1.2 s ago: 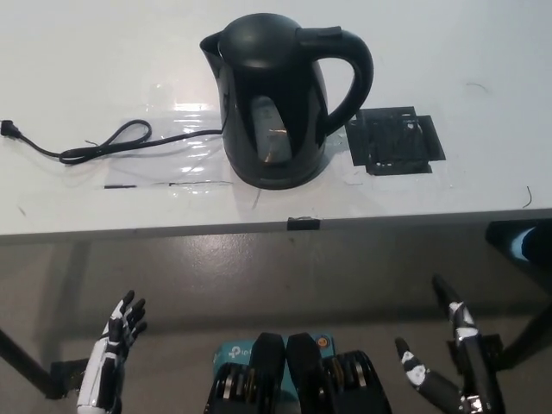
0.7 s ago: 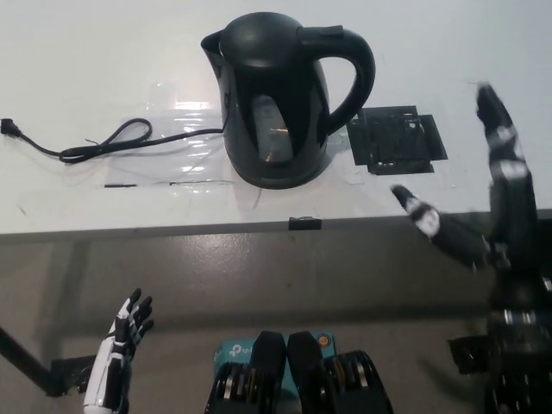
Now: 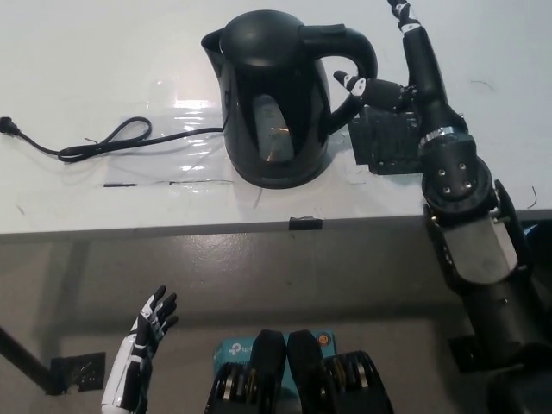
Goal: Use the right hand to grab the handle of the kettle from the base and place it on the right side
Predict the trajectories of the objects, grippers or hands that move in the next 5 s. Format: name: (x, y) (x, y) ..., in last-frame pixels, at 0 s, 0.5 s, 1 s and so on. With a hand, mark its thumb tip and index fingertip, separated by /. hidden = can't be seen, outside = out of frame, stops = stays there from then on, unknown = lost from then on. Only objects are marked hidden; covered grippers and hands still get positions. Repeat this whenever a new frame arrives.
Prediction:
black electric kettle: (279, 97) (279, 97) (279, 97) (280, 93) (282, 89) (309, 59) (350, 16) (412, 21) (429, 37) (425, 70) (427, 90)
left robot hand: (141, 315)/(164, 286) (140, 314)/(163, 285) (141, 313)/(164, 285) (140, 306)/(162, 277) (137, 299)/(159, 269) (136, 295)/(159, 266) (136, 294)/(158, 265) (134, 298)/(156, 268) (134, 302)/(156, 273) stops
right robot hand: (336, 73)/(387, 0) (340, 70)/(386, 0) (338, 59)/(384, 0) (340, 45)/(366, 3) (345, 41)/(351, 8) (372, 23)/(371, 6) (414, 0)/(411, 0) (467, 0)/(467, 0) (481, 0)/(483, 0) (485, 34)/(491, 17) (498, 70)/(514, 57)

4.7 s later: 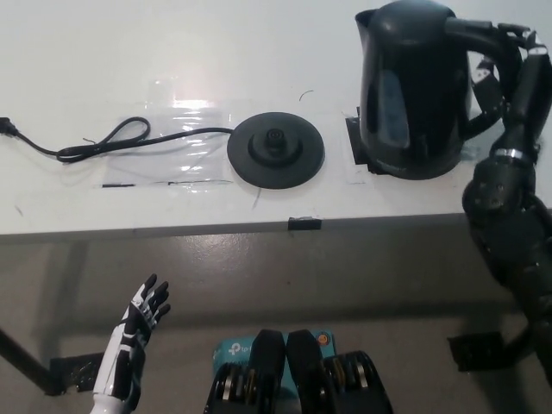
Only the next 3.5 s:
black electric kettle: (421, 87) (431, 92) (428, 92) (423, 94) stops
left robot hand: (134, 304)/(155, 275) (133, 304)/(154, 275) (134, 306)/(155, 277) (134, 303)/(155, 273) (134, 289)/(156, 260) (132, 282)/(154, 252) (131, 308)/(154, 279) (135, 310)/(158, 281)
right robot hand: (487, 57)/(496, 28) (505, 79)/(525, 76) (482, 99)/(531, 47) (471, 102)/(541, 13) (486, 137)/(548, 52) (414, 274)/(500, 158) (377, 354)/(425, 265) (379, 365)/(424, 278)

